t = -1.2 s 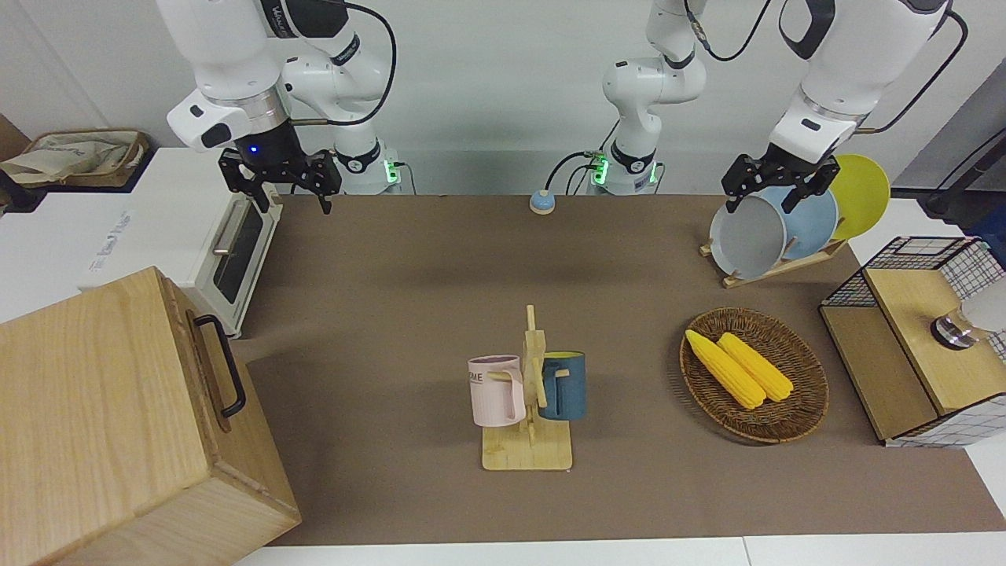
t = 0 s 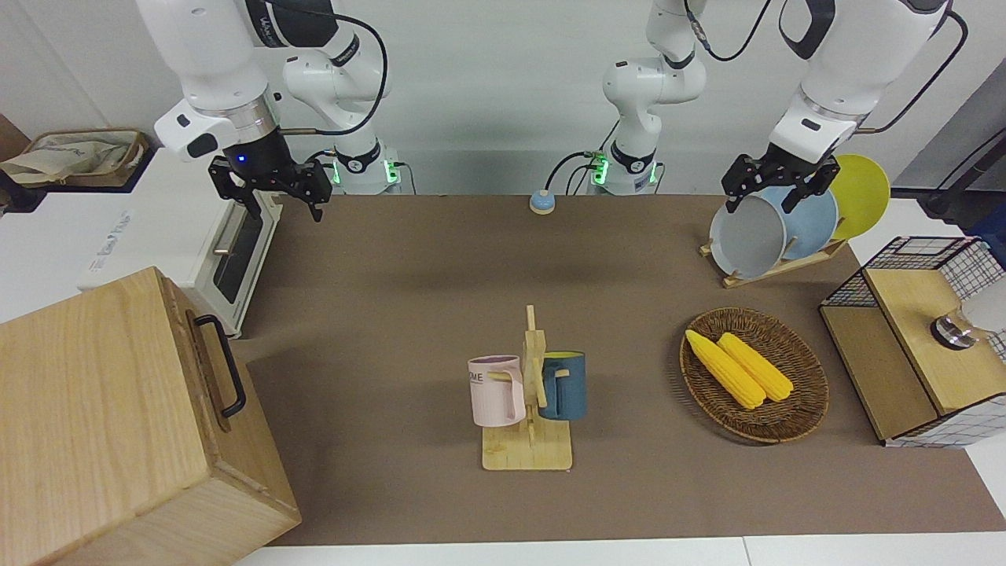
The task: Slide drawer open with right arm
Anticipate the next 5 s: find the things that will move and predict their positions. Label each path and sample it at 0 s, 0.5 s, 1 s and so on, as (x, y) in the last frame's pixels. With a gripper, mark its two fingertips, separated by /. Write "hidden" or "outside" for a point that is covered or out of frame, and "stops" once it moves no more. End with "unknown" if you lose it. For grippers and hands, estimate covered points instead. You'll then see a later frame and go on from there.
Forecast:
wooden drawer with black handle: (119, 428) (119, 428) (119, 428) (119, 428) (119, 428) (119, 428) (119, 428) (119, 428) (122, 426) (154, 410) (206, 387)
small green box: hidden hidden hidden hidden hidden hidden hidden hidden hidden (226, 351) (255, 338)
robot's right gripper: (261, 215)/(318, 217) (240, 220)/(301, 228) (238, 232)/(300, 248) (231, 259)/(284, 280) (247, 298)/(284, 320) (233, 328)/(261, 349) (209, 343)/(235, 363) (204, 353)/(219, 364) (212, 361)/(218, 365) (241, 348)/(246, 352) (299, 323)/(303, 328)

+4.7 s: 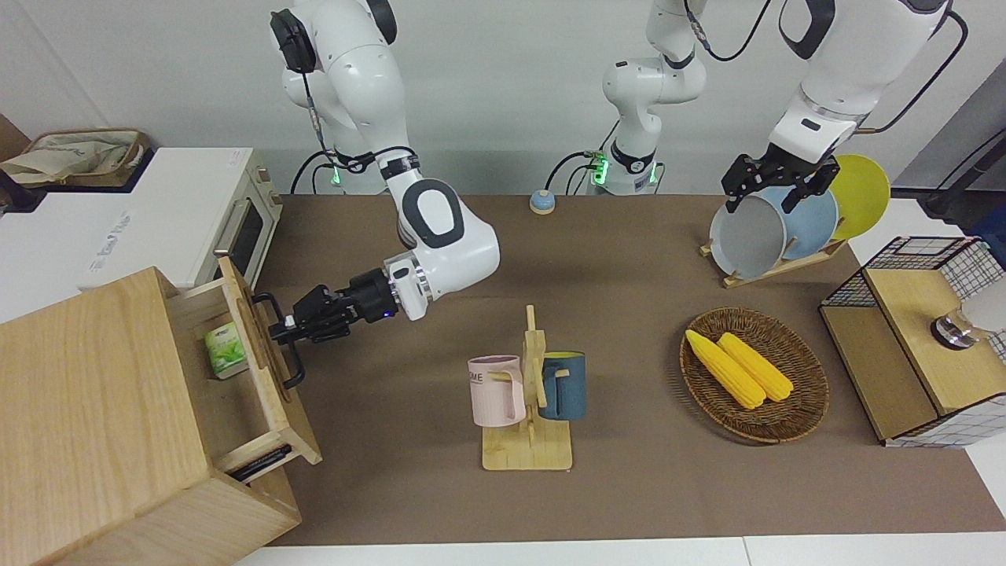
wooden drawer with black handle: (178, 399) (229, 376) (272, 356) (288, 349) stops
small green box: (226, 351) (279, 327) (325, 307) (342, 300) stops
robot's right gripper: (269, 336)/(274, 340) (324, 312)/(328, 317) (371, 291)/(373, 297) (388, 283)/(390, 289) (391, 282)/(393, 288) (416, 261)/(420, 281) (423, 250)/(429, 280) (436, 235)/(465, 259) (407, 195)/(454, 215) (361, 195)/(417, 209) (294, 219)/(353, 223)

